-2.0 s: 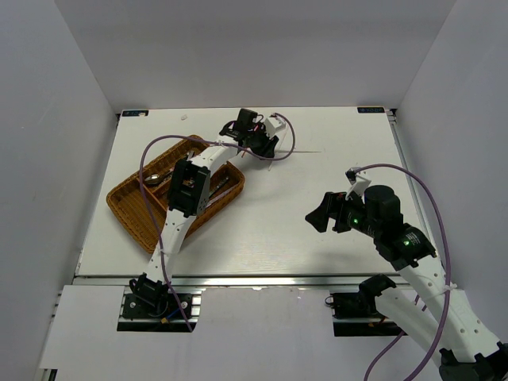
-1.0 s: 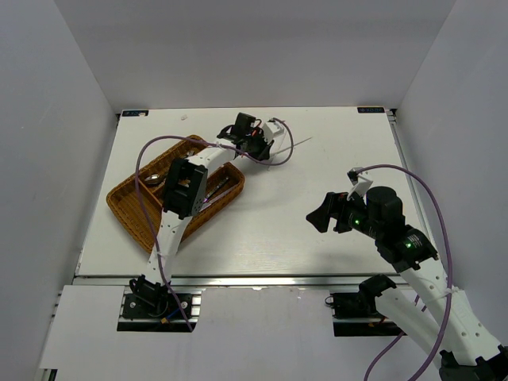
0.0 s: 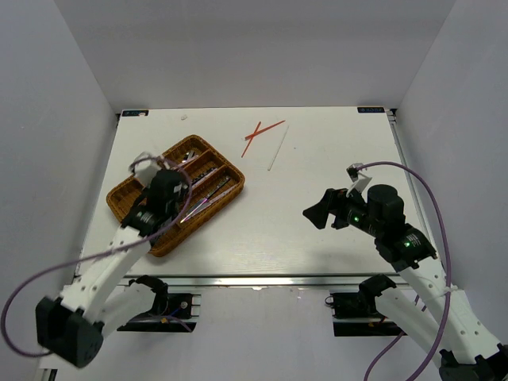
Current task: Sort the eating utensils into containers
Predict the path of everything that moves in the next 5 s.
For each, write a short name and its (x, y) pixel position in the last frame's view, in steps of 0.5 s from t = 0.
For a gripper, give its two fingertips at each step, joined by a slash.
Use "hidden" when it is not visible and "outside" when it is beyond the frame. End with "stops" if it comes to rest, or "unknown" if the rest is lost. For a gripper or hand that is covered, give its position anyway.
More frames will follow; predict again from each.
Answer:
white chopstick: hidden (144, 209) (147, 219) (150, 217) (154, 215) stops
robot's left gripper: (177, 183)/(178, 182) (162, 227)/(163, 226) (161, 234)/(163, 232) (149, 229)/(163, 213) (182, 185)/(207, 177) (261, 148)/(278, 151) (264, 163)/(274, 165) (269, 163)/(272, 164) (270, 165)/(271, 165) (276, 174)/(276, 174) (230, 171)/(230, 171)
robot's right gripper: (304, 211)/(324, 207) (301, 216)/(320, 211) (299, 217)/(317, 213) (294, 214)/(312, 212) (300, 193)/(322, 197) (318, 198)/(341, 201) (323, 210)/(345, 210) (323, 212)/(346, 212) stops

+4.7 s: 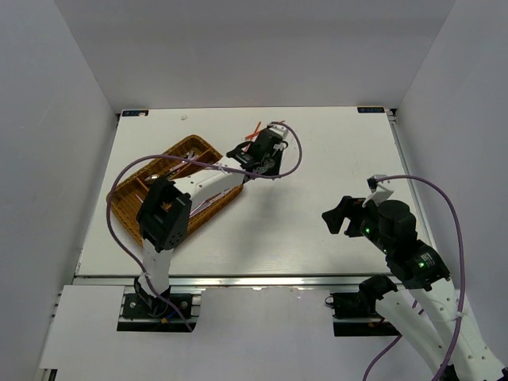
white chopstick: hidden (245, 185) (245, 185) (245, 185) hidden hidden (258, 187) hidden hidden (152, 217) (153, 217)
robot's left gripper: (276, 171)/(276, 171) (194, 171)/(194, 171) (193, 187)/(208, 181) (232, 202)/(255, 200) (241, 201)/(250, 201) (248, 200)/(248, 200) (260, 205)/(260, 205) (257, 205)/(257, 205) (236, 181)/(236, 181) (153, 202)/(153, 202) (153, 214)/(154, 213)
robot's right gripper: (323, 214)/(345, 213) (320, 215)/(342, 213) (309, 213)/(329, 212) (312, 213)/(334, 212) (313, 214)/(335, 212) (314, 213)/(335, 211) (314, 214)/(335, 212) (312, 214)/(334, 212) (311, 215)/(333, 213) (310, 214)/(331, 212) (305, 210)/(325, 207)

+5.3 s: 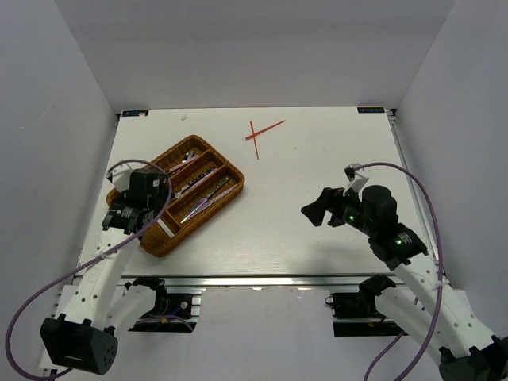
orange chopstick: (265, 130) (265, 130) (265, 130) (265, 130) (265, 130) (265, 130) (265, 130) (263, 129) (231, 119) (187, 106) hidden
robot's left gripper: (143, 211)/(163, 193) (141, 199)/(167, 187) (175, 153)/(200, 146) (235, 108)/(252, 115) (246, 131)/(256, 137) (247, 136)/(255, 141) (248, 135)/(254, 139) (250, 137)/(251, 138) (254, 136)/(255, 137) (182, 145)/(183, 144) (151, 217)/(152, 216)
robot's right gripper: (302, 208)/(322, 205) (275, 175)/(296, 175) (267, 162)/(287, 161) (304, 199)/(325, 199) (306, 208)/(326, 207) (305, 209)/(326, 208) (304, 210)/(324, 209) (304, 209)/(324, 208) (303, 210)/(323, 208) (302, 209)/(321, 207) (297, 207)/(315, 204)

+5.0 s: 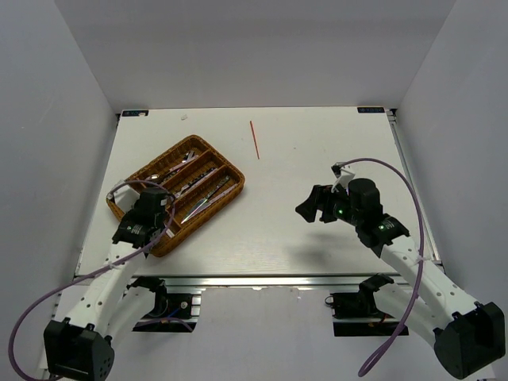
orange chopstick: (255, 140) (255, 140) (254, 140) (252, 140) (252, 140) (255, 145) (276, 176) (286, 201) (286, 200) (280, 201) (262, 202)
robot's left gripper: (150, 214)/(151, 213) (150, 233)/(165, 217) (162, 207)/(184, 195) (162, 190)/(188, 187) (168, 190)/(193, 189) (169, 190)/(194, 190) (169, 190)/(194, 190) (169, 190)/(194, 190) (167, 190)/(193, 190) (209, 193)/(225, 195) (249, 203)/(260, 211)
robot's right gripper: (297, 207)/(315, 205) (296, 207)/(315, 204) (264, 177)/(283, 176) (252, 148)/(258, 147) (251, 144)/(254, 144) (257, 148)/(257, 148) (285, 194)/(287, 194) (281, 187)/(283, 186) (283, 189)/(283, 189) (273, 181)/(273, 181) (255, 183)/(255, 183)

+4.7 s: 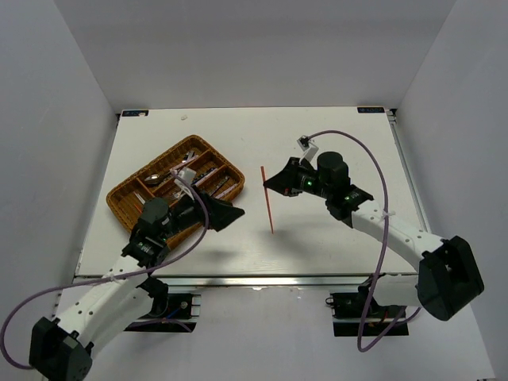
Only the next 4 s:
orange chopstick: (268, 199) (256, 204) (254, 202) hidden hidden (147, 219) stops
robot's left gripper: (232, 203)/(243, 210) (253, 203)/(263, 210) (264, 201)/(264, 201) (149, 190)/(149, 190) (141, 217)/(152, 206) (126, 202)/(149, 186) (103, 203)/(134, 188) (91, 215)/(122, 200) (87, 220)/(119, 203)
robot's right gripper: (264, 183)/(264, 183) (252, 185)/(252, 185) (251, 182)/(255, 181) (284, 176)/(305, 175) (290, 182)/(313, 179) (312, 181)/(339, 180) (356, 199)/(388, 200) (373, 207)/(406, 208) (373, 208)/(405, 209)

